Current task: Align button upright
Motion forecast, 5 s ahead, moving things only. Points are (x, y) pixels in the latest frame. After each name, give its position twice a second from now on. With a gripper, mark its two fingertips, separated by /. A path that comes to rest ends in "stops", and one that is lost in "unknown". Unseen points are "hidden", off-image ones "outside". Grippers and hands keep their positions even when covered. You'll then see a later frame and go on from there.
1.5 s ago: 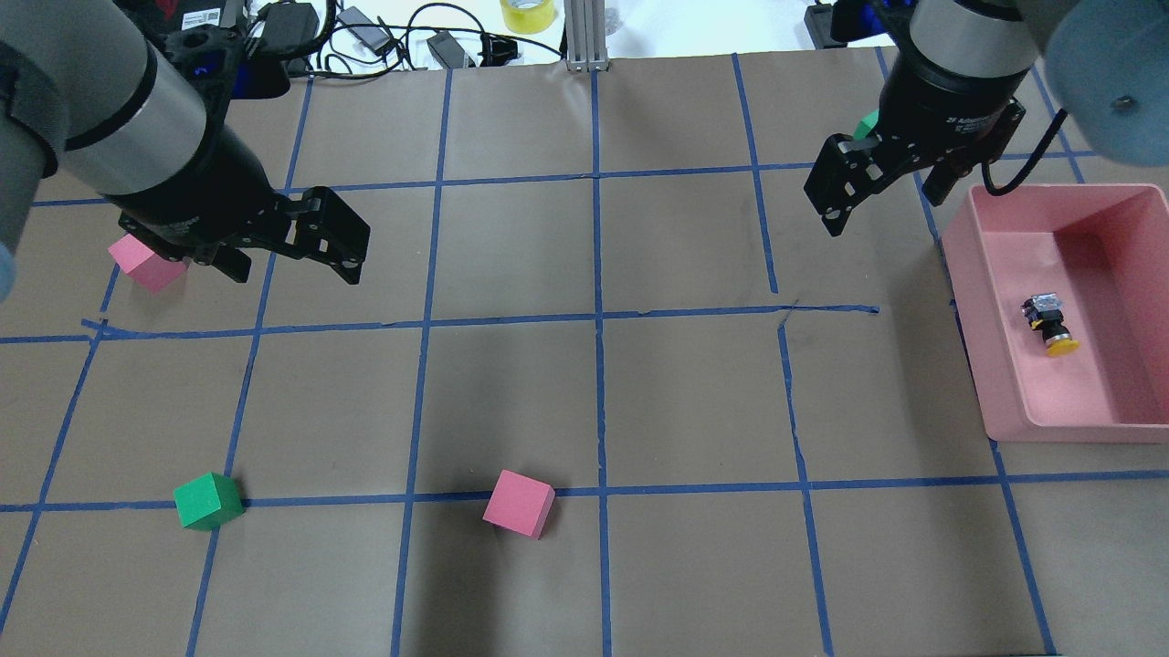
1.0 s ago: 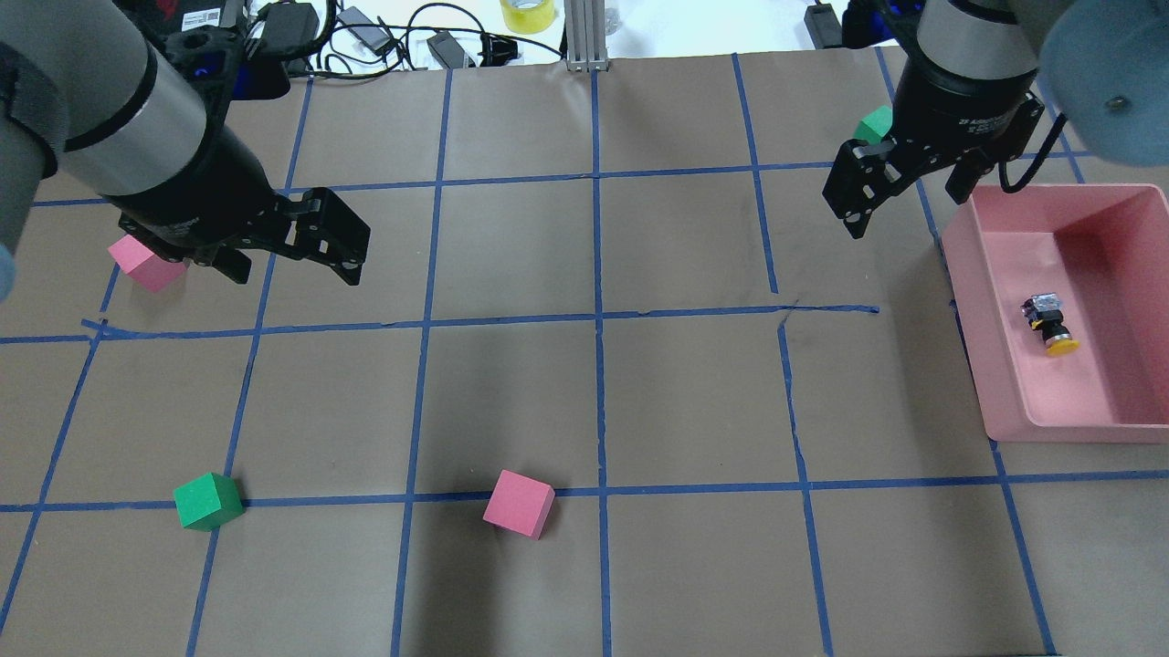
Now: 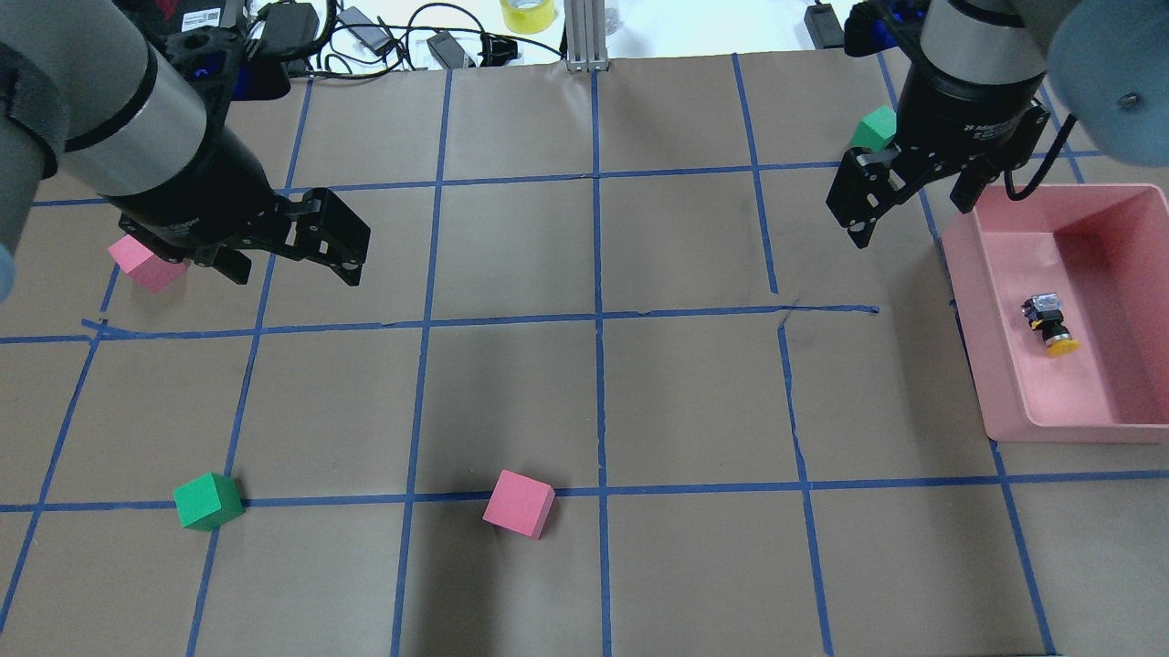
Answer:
black push button with yellow cap: (1048, 323) (1048, 323) (1048, 323) (1048, 323) (1048, 323) (1048, 323) (1048, 323) (1048, 323) (1049, 324) (1054, 322) (1081, 291)
robot's right gripper: (858, 239)/(953, 208) (867, 237)/(962, 206) (935, 211)/(1032, 188) (1038, 210)/(1134, 197) (1067, 258)/(1153, 254) (1058, 281)/(1136, 284) (1041, 285)/(1113, 291) (1022, 305)/(1091, 313) (1010, 318)/(1072, 327) (1023, 326)/(1053, 330) (1050, 303)/(1083, 307)

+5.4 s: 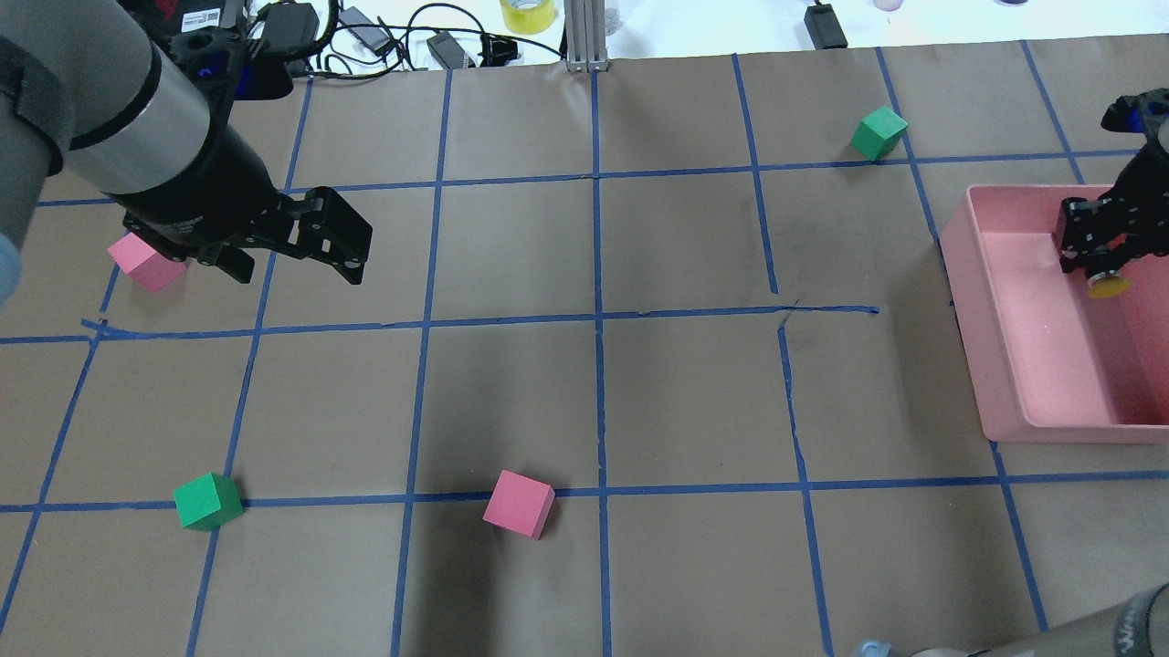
black push button with yellow cap: (1101, 266) (968, 218) (826, 197) (725, 221) (652, 240) (619, 253) (592, 263) (584, 261) stops
robot's right gripper: (1066, 264)/(1102, 267) (973, 184)/(1011, 183) (800, 195)/(835, 198) (686, 221)/(716, 226) (627, 239)/(656, 244) (590, 255)/(618, 261) (575, 257)/(601, 263) (566, 256)/(594, 262) (551, 236)/(611, 250) (591, 208)/(661, 220) (700, 184)/(780, 188)

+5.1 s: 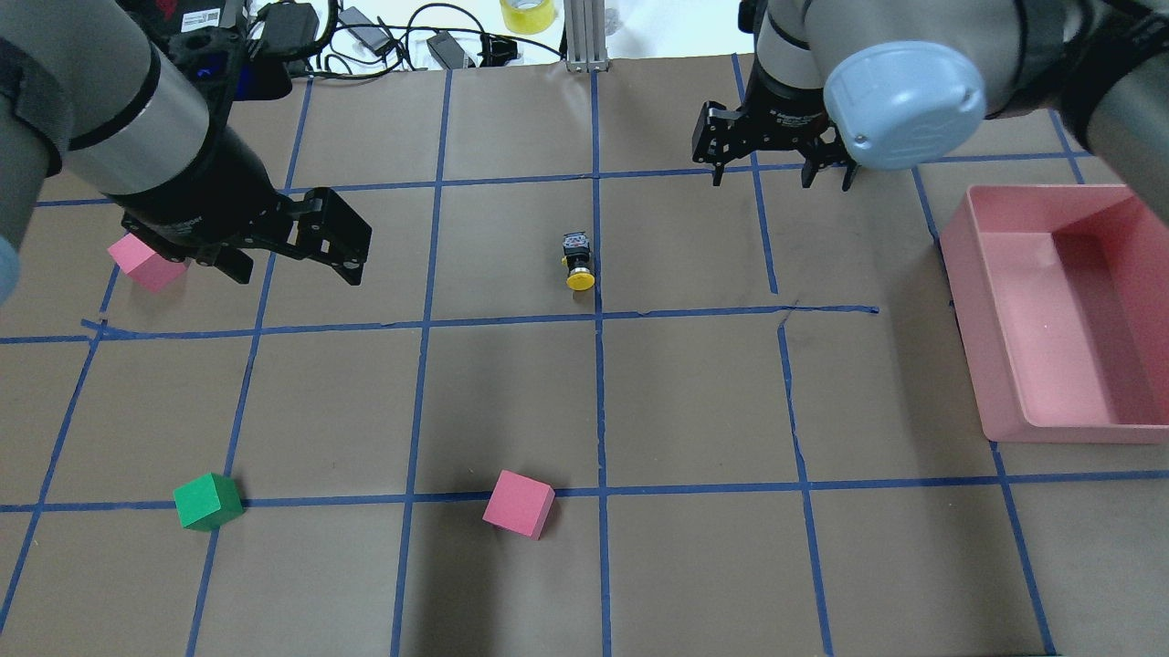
robot's left gripper: (253, 274)/(354, 274) (252, 275)/(354, 275) (261, 290)/(362, 290) (272, 291)/(370, 291) (307, 284)/(398, 286) (378, 293)/(461, 297) (441, 344)/(518, 343) (478, 342)/(549, 342) (504, 311)/(571, 310) (532, 294)/(596, 292) (552, 284)/(613, 283)
robot's right gripper: (719, 179)/(801, 181) (773, 185)/(864, 181) (790, 199)/(889, 192) (791, 196)/(892, 188) (792, 189)/(892, 180) (792, 179)/(892, 166) (792, 179)/(891, 166) (794, 180)/(893, 165) (795, 180)/(893, 164) (804, 161)/(901, 143) (810, 149)/(909, 131)

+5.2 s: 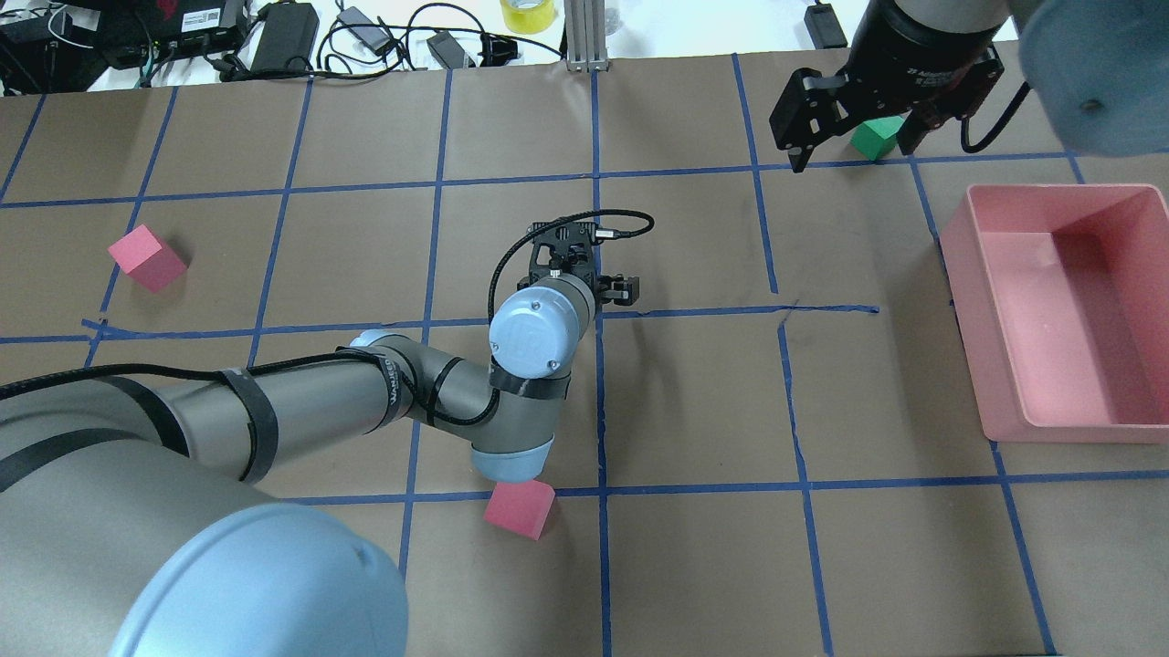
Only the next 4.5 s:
robot's left gripper: (555, 280)/(616, 279) (560, 277)/(617, 277) (563, 276)/(596, 276) (559, 265)/(587, 264) (572, 280)/(600, 271) (587, 300)/(612, 286) (584, 298)/(617, 278) (534, 270)/(595, 236) (400, 224)/(484, 221) (299, 188)/(395, 194)
robot's right gripper: (797, 164)/(897, 149) (800, 228)/(899, 213) (800, 225)/(900, 211) (803, 224)/(903, 209) stops

